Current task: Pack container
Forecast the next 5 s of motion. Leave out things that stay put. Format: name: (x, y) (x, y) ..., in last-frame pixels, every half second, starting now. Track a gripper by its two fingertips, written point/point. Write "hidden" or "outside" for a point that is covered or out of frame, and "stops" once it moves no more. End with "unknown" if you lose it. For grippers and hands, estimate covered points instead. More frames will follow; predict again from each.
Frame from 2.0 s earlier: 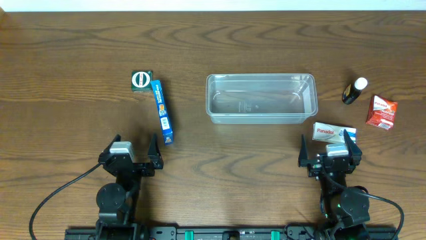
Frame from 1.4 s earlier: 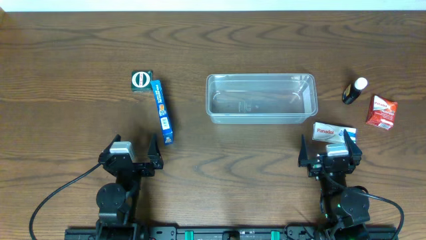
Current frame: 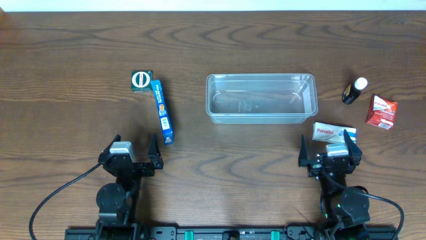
blue KoolFever box: (162, 112) (162, 112) (162, 112) (162, 112) (162, 112) (162, 112) (162, 112) (162, 112) (162, 112) (161, 112) (159, 103)
robot's left gripper: (120, 136)/(154, 135) (119, 135)/(153, 135) (101, 115)/(142, 115) (140, 96)/(175, 94) (147, 97)/(180, 93) (139, 97)/(168, 88) (145, 104)/(168, 97) (151, 106)/(168, 101) (153, 107)/(167, 103) (157, 106)/(163, 105) (156, 101)/(162, 101)

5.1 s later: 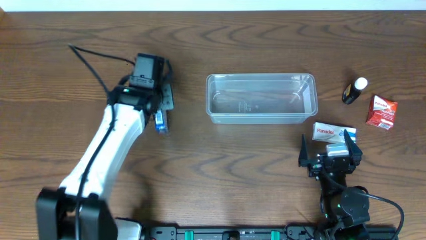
blue KoolFever box: (159, 101) (187, 61) (219, 85) (246, 106) (245, 107) (246, 109) stops
robot's left gripper: (154, 92)/(160, 92) (192, 54)/(198, 57) (243, 71)/(248, 77) (249, 81)/(254, 91) (250, 86)/(254, 96) (252, 88)/(254, 91) (249, 100)/(249, 100) (240, 117)/(241, 117) (247, 106)/(247, 106) (246, 105)/(246, 106) (243, 109)/(244, 109)

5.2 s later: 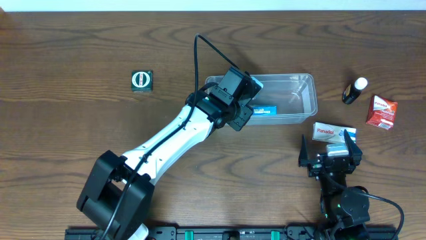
robot's left gripper: (243, 110)/(243, 110) (243, 110)/(243, 111) (241, 108)/(241, 108) (240, 109)/(240, 110) (239, 110)/(240, 110) (240, 109)/(241, 110) (217, 85)/(217, 85) (130, 58)/(147, 57) (129, 74)/(159, 72) (127, 79)/(154, 76) (134, 82)/(153, 80)

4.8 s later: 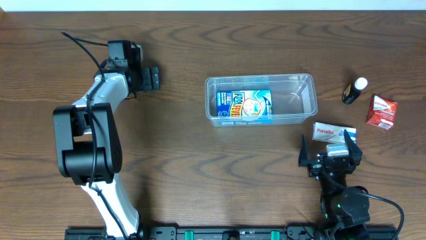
robot's left gripper: (130, 80)/(156, 78) (135, 81)/(152, 80) (145, 52)/(165, 52) (214, 73)/(234, 76) (220, 90)/(238, 92) (220, 95)/(237, 97) (220, 92)/(239, 94) (218, 86)/(239, 88) (216, 85)/(238, 87) (145, 54)/(182, 48) (31, 85)/(64, 62)

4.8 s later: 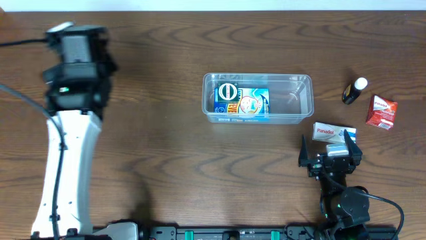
robot's left gripper: (52, 75)/(88, 56) (22, 89)/(55, 64) (33, 81)/(67, 55) (40, 118)/(76, 95) (79, 136)/(110, 122) (106, 136)/(133, 124) (110, 136)/(136, 123) (113, 133)/(146, 128) (120, 137)/(152, 132) (122, 142)/(153, 137) (123, 144)/(154, 139)

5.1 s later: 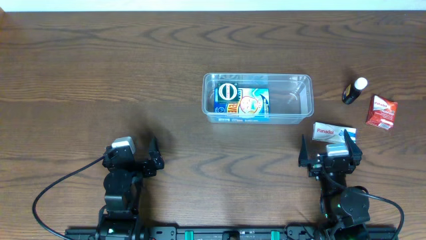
robot's right gripper: (305, 135)/(343, 131) (321, 123)/(365, 121) (349, 83)/(399, 83) (328, 100)/(367, 100) (359, 99)/(391, 121) (347, 116)/(363, 146) (347, 121)/(353, 147) (343, 123)/(347, 150) (345, 110)/(354, 136) (342, 103)/(357, 126) (340, 102)/(362, 121)

